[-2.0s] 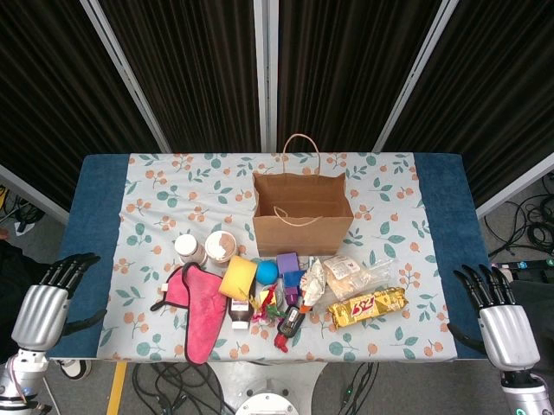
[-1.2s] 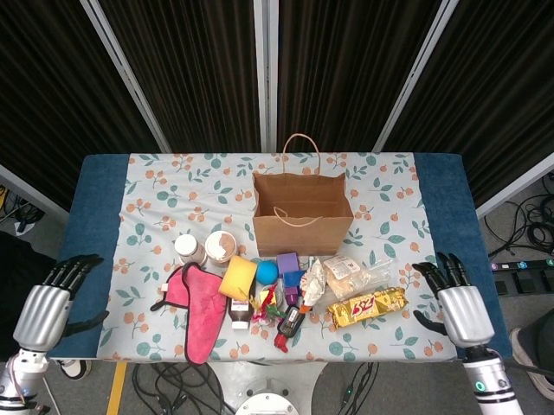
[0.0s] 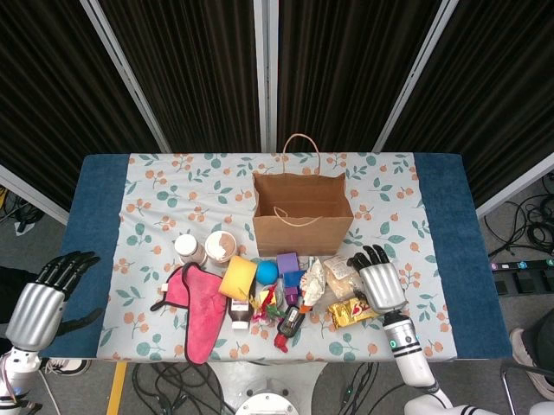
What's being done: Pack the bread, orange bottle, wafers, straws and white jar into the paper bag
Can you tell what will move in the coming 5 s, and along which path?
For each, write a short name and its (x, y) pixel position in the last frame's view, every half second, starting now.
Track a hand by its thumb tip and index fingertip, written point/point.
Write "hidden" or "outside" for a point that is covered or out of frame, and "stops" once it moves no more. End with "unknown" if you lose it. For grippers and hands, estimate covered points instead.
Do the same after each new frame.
bread in clear plastic wrap: (348, 277) (342, 276) (359, 262) (371, 223) (328, 181) (320, 199) hidden hidden hidden hidden hidden
left robot hand: (100, 310)/(99, 258) (103, 310)/(101, 259) (108, 311)/(106, 260) (111, 307)/(111, 256) (105, 302)/(105, 251) (100, 300)/(100, 248) (100, 299)/(101, 247) (106, 302)/(105, 250) (105, 303)/(105, 252) (97, 297)/(95, 246) (94, 297)/(92, 245)
right robot hand: (355, 290)/(348, 262) (353, 285)/(347, 268) (377, 268)/(374, 252) (396, 239)/(393, 216) (348, 189)/(344, 167) (333, 196)/(328, 173) (319, 196)/(313, 168) (368, 236)/(364, 206) (351, 302)/(345, 275) (321, 297)/(313, 262) (320, 291)/(315, 265)

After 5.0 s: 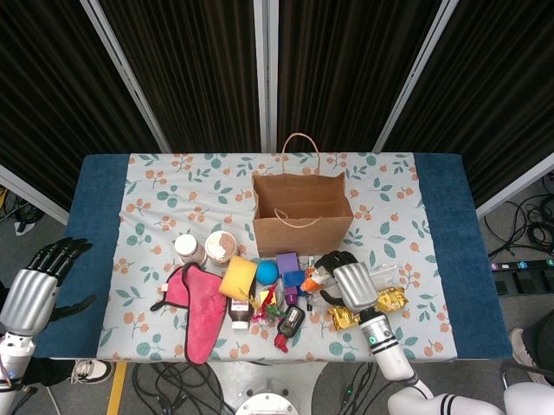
orange and white snack pouch: (316, 278) (320, 284) (344, 269) (328, 217) (307, 199) (306, 211) (309, 216) stops
right robot hand: (320, 291)/(315, 265) (325, 293)/(321, 272) (353, 292)/(351, 265) (336, 237)/(336, 209) (312, 208)/(311, 179) (313, 202)/(314, 168) (363, 247)/(361, 214) (397, 310)/(386, 279) (389, 330)/(373, 300) (377, 328)/(361, 298) (377, 332)/(362, 302)

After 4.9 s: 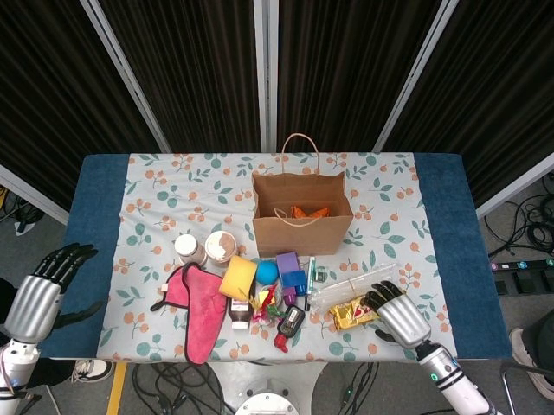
gold wafer packet: (368, 310) (370, 314) (370, 314) (372, 314) (371, 282) (337, 227) (288, 187) (289, 180) (290, 214) stops
left robot hand: (101, 303)/(98, 251) (106, 303)/(102, 252) (104, 303)/(100, 252) (105, 303)/(102, 252) (108, 302)/(104, 251) (105, 300)/(101, 249) (98, 298)/(93, 246) (94, 295)/(87, 241) (95, 295)/(89, 243) (99, 296)/(94, 244) (101, 297)/(97, 246)
right robot hand: (376, 331)/(361, 301) (380, 336)/(366, 306) (371, 329)/(357, 299) (373, 326)/(362, 300) (374, 298)/(366, 269) (341, 247)/(336, 213) (293, 207)/(290, 171) (293, 198)/(292, 164) (294, 201)/(292, 144) (338, 222)/(341, 165) (383, 290)/(367, 247)

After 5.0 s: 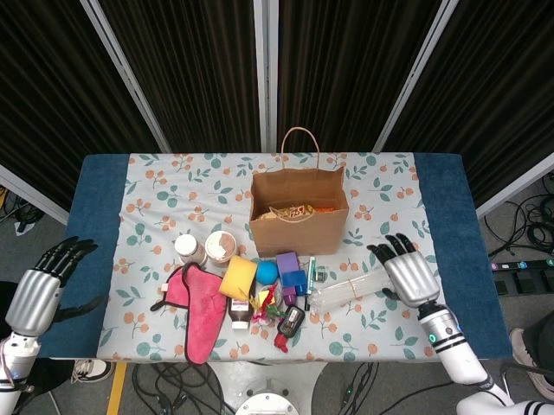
bundle of clear straws: (354, 288) (354, 288) (354, 289) (356, 276) (348, 235) (294, 186) (279, 175) (277, 179) (275, 194) (278, 199) (280, 200)
left robot hand: (101, 297)/(97, 246) (101, 299)/(98, 247) (100, 300)/(97, 249) (106, 300)/(102, 249) (109, 299)/(106, 248) (105, 297)/(100, 246) (102, 293)/(99, 242) (104, 293)/(102, 242) (108, 296)/(107, 245) (113, 300)/(114, 249) (116, 306)/(119, 255)
right robot hand: (383, 290)/(367, 247) (366, 306)/(345, 269) (356, 301)/(341, 276) (357, 287)/(348, 263) (347, 250)/(345, 218) (290, 200)/(294, 169) (280, 189)/(284, 161) (278, 195)/(280, 159) (286, 205)/(287, 156) (332, 219)/(337, 155) (384, 281)/(374, 230)

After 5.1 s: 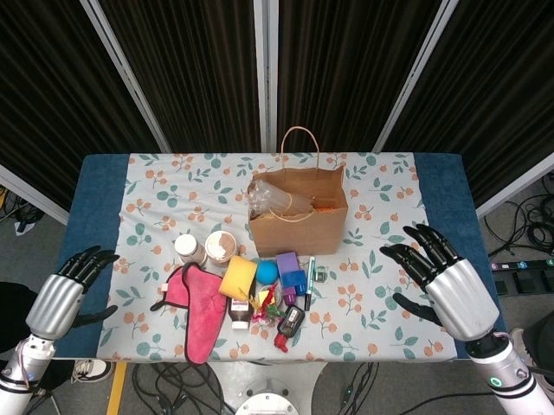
white cup-shaped jar: (190, 250) (190, 250) (190, 250) (190, 250) (190, 250) (190, 250) (190, 250) (190, 249) (177, 228) (156, 181) (195, 145)
left robot hand: (117, 307)/(119, 256) (137, 290)/(147, 241) (175, 274)/(193, 231) (179, 268)/(198, 229) (177, 261)/(196, 228) (181, 259)/(196, 232) (184, 258)/(196, 234) (186, 258)/(196, 234) (172, 238)/(183, 213) (153, 197)/(165, 168) (188, 169)/(198, 135)
right robot hand: (394, 296)/(380, 249) (408, 316)/(396, 270) (416, 318)/(406, 270) (421, 311)/(414, 262) (424, 305)/(417, 255) (427, 302)/(421, 251) (430, 299)/(425, 249) (432, 298)/(429, 246) (447, 300)/(449, 248) (472, 309)/(481, 256) (479, 313)/(489, 263)

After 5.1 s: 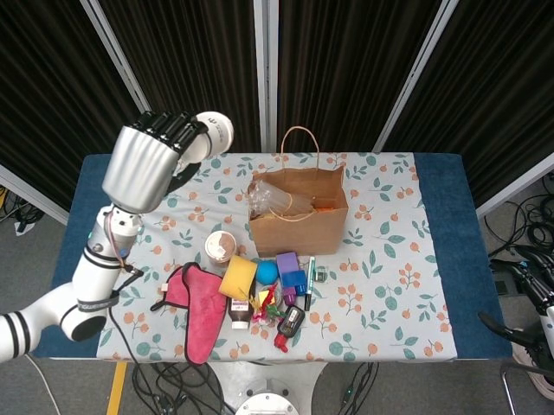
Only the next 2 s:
white cup-shaped jar: (206, 138) (279, 159) (302, 182) (306, 190) hidden
left robot hand: (198, 164)/(207, 129) (269, 183)/(276, 149) (294, 203)/(304, 170) (281, 194)/(291, 157) (238, 158)/(245, 110)
right robot hand: (479, 313)/(489, 265) (480, 311)/(492, 260) (486, 307)/(498, 256) stops

